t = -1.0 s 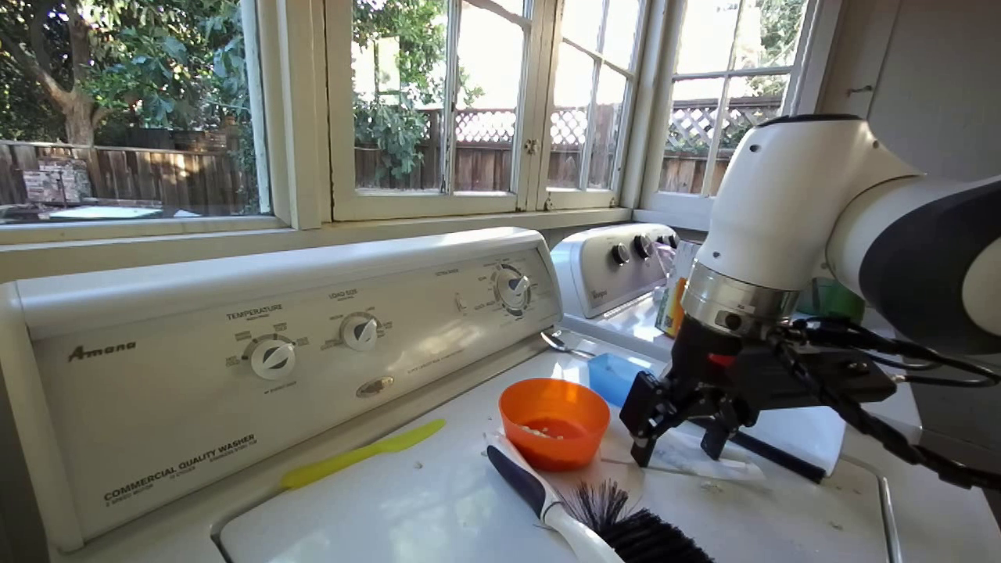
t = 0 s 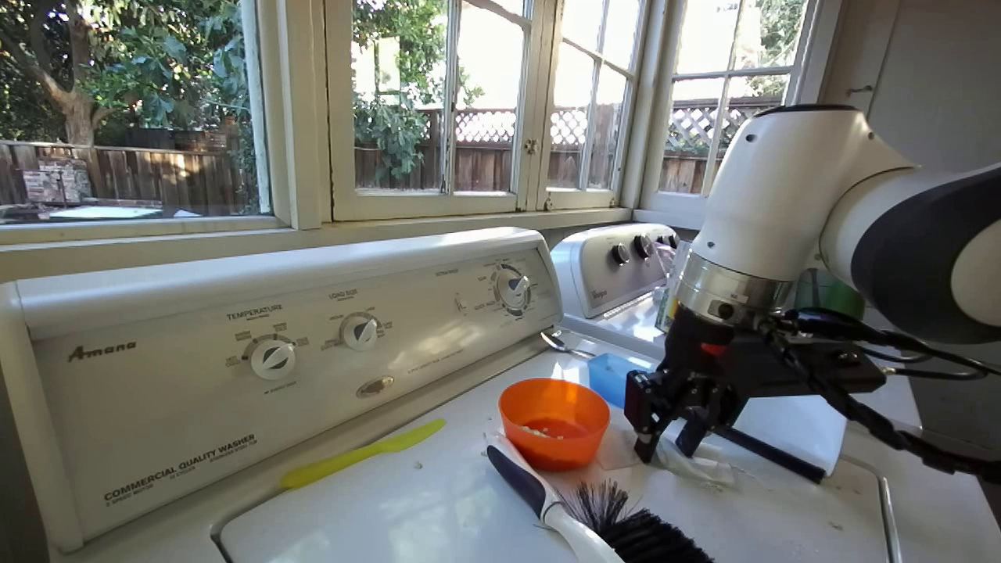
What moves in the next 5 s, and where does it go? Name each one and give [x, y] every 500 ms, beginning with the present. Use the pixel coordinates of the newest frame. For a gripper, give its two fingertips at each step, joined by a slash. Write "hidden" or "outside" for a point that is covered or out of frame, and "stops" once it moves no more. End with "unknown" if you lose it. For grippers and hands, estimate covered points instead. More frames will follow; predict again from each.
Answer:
white dryer sheet: [665, 452] [660, 451] [654, 451] [654, 437] [656, 415] [658, 392] [685, 372] [730, 360] [768, 375] [769, 386] [765, 396]
gripper: [681, 451]/[643, 455] [664, 450]/[650, 452] [659, 449]/[654, 449] [658, 443]/[655, 443] [660, 419]/[657, 419] [679, 388]/[676, 388] [708, 374]/[705, 374] [760, 358]/[756, 357] [798, 370]/[794, 369] [808, 369]/[804, 369] [805, 365]/[796, 364]

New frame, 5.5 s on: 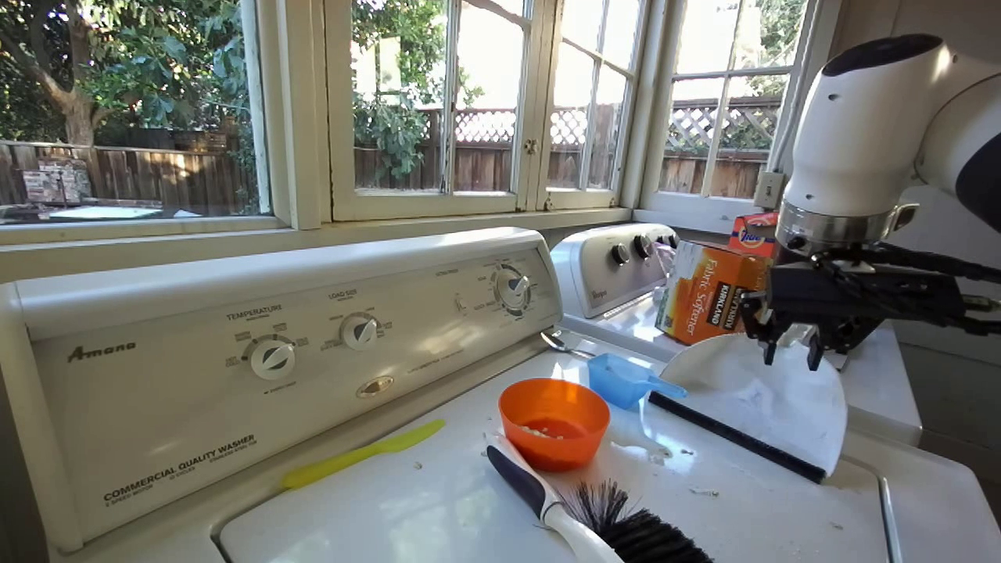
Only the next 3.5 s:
gripper: [807, 363]/[769, 359] [806, 360]/[751, 353] [787, 353]/[752, 349] [789, 347]/[735, 339] [777, 328]/[703, 317] [738, 310]/[673, 300] [737, 299]/[686, 299] [758, 255]/[735, 266]

